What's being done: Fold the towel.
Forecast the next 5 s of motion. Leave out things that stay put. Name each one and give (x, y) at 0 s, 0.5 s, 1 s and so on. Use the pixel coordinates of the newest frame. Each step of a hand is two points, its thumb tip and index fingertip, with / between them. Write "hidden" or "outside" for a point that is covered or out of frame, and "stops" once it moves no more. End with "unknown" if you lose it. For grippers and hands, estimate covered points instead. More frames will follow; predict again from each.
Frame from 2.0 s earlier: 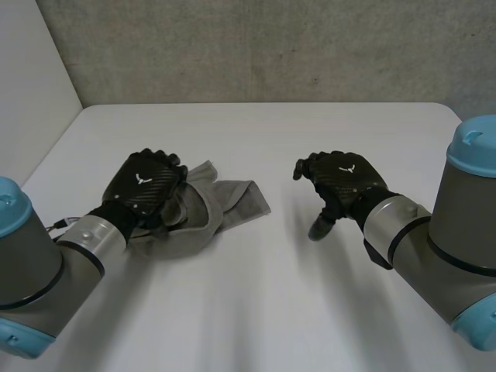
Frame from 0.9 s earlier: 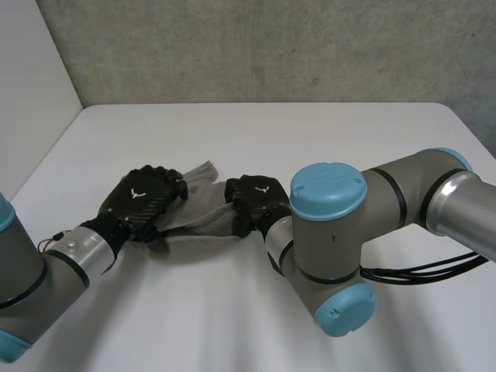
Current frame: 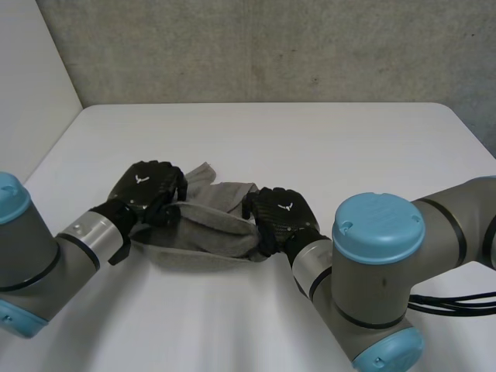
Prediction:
gray towel: (198, 222) (192, 219) (194, 105) (223, 182) (233, 202) (238, 208) (239, 209) (236, 208) (234, 199) (242, 163) (224, 70)
left hand: (174, 216)/(182, 198) (165, 203)/(174, 183) outside (141, 164)/(149, 150) (133, 178)/(140, 164) (122, 196)/(129, 181) (118, 205)/(126, 190) (119, 207)/(127, 192) (108, 184)/(115, 166) (88, 117)/(100, 93) outside
right hand: (262, 250)/(246, 215) (245, 248)/(241, 213) outside (288, 202)/(267, 180) (320, 215)/(299, 186) (359, 230)/(340, 194) (373, 234)/(356, 201) (370, 231)/(354, 206) (389, 177)/(375, 156) (410, 92)/(394, 66) outside

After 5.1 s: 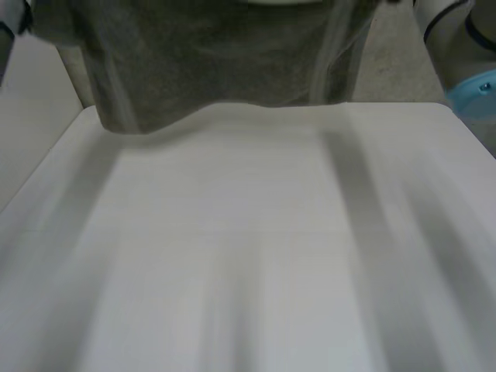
gray towel: (219, 49) (237, 123) (248, 169) (250, 170) (257, 190) (260, 204) (263, 199) (265, 191) stops
left hand: outside outside (123, 194)/(128, 178) (121, 188)/(126, 175) (104, 188)/(110, 173) (123, 177)/(128, 163) (150, 170)/(155, 157) (153, 156)/(159, 143) (150, 146)/(160, 112) (139, 174)/(152, 126) (129, 219)/(142, 172)
right hand: outside outside (406, 188)/(393, 167) (412, 181)/(401, 161) (449, 196)/(429, 173) (437, 196)/(419, 176) (384, 178)/(370, 162) (385, 174)/(376, 157) (409, 149)/(409, 107) (417, 174)/(413, 118) (407, 231)/(390, 180)

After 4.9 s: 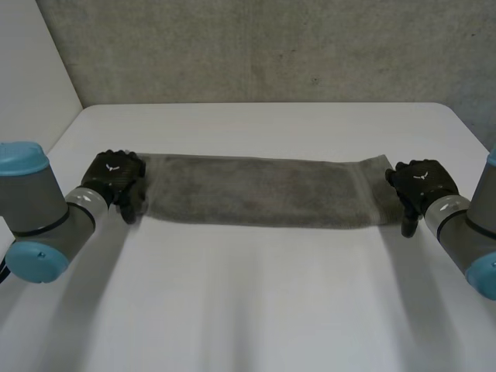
gray towel: (265, 191) (265, 191) (284, 192) (281, 195) (278, 198) (275, 201) (275, 200) (274, 202) (270, 210) (271, 213) (274, 218)
left hand: (130, 220)/(143, 174) (126, 214)/(137, 167) (127, 212)/(137, 165) (133, 203)/(139, 153) (138, 193)/(140, 142) (143, 184)/(142, 130) (151, 190)/(152, 137) (159, 192)/(161, 138) (167, 190)/(170, 135) (209, 191)/(216, 133) (239, 240)/(247, 187)
right hand: (408, 233)/(390, 179) (405, 224)/(389, 184) (444, 201)/(433, 172) (377, 205)/(365, 173) (311, 209)/(297, 173) (244, 213)/(229, 174) (343, 217)/(325, 178) (325, 232)/(310, 204) (251, 243)/(229, 209) (303, 235)/(282, 177) (312, 245)/(295, 186)

